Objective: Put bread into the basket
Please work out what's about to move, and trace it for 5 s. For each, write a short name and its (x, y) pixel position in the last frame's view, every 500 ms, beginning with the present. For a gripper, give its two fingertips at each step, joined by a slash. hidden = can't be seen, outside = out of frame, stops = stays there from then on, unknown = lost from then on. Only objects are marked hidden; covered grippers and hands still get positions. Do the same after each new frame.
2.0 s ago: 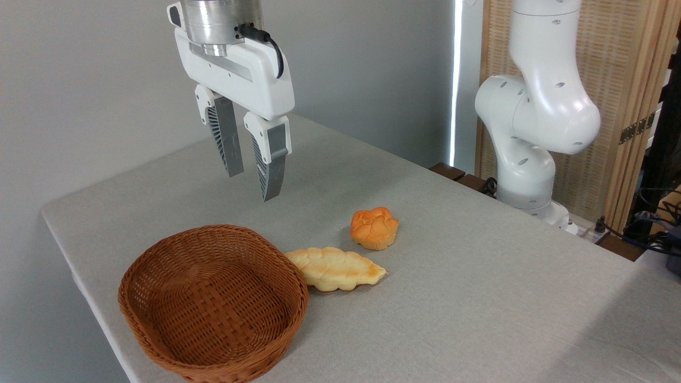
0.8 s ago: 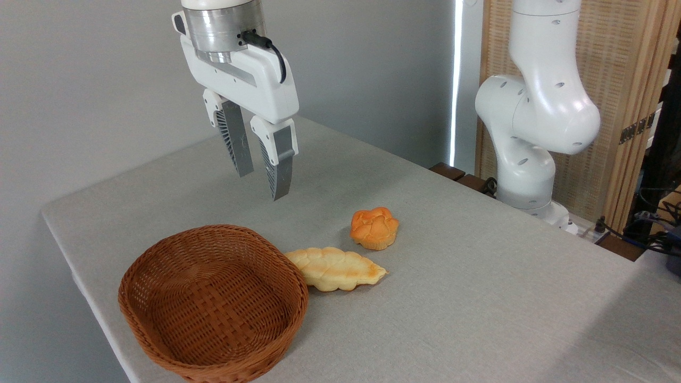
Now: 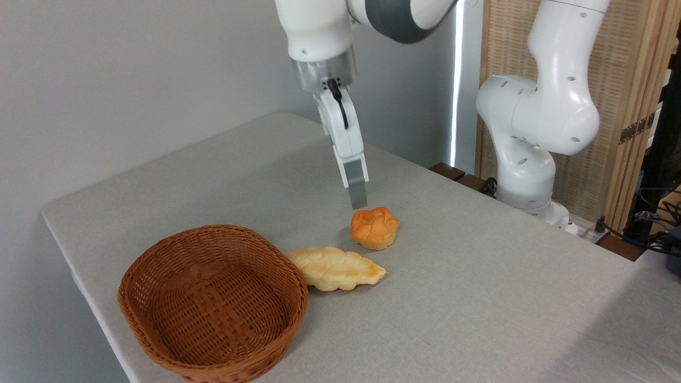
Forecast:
white gripper with gray fingers: (347, 184)/(360, 207) (363, 203)/(372, 224) (369, 213)/(376, 238) (378, 219)/(382, 245) (381, 221)/(384, 247) (380, 221)/(382, 244) (379, 227)/(381, 240) stops

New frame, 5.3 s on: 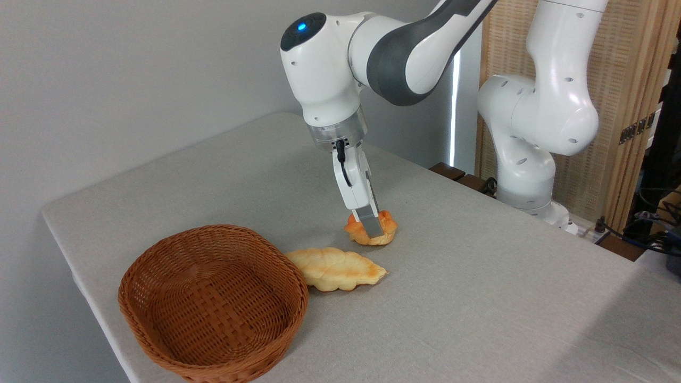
round orange bread roll: (371, 228) (337, 205) (281, 194) (217, 213) (202, 243) (205, 263) (209, 282) stops
white gripper with gray fingers: (375, 222)/(376, 236) (341, 202)/(343, 214) (284, 192)/(290, 202) (217, 211)/(229, 221) (202, 230)/(216, 244) (206, 223)/(225, 245) (211, 215)/(234, 246) (231, 205)/(264, 229) (251, 194)/(292, 213) stops

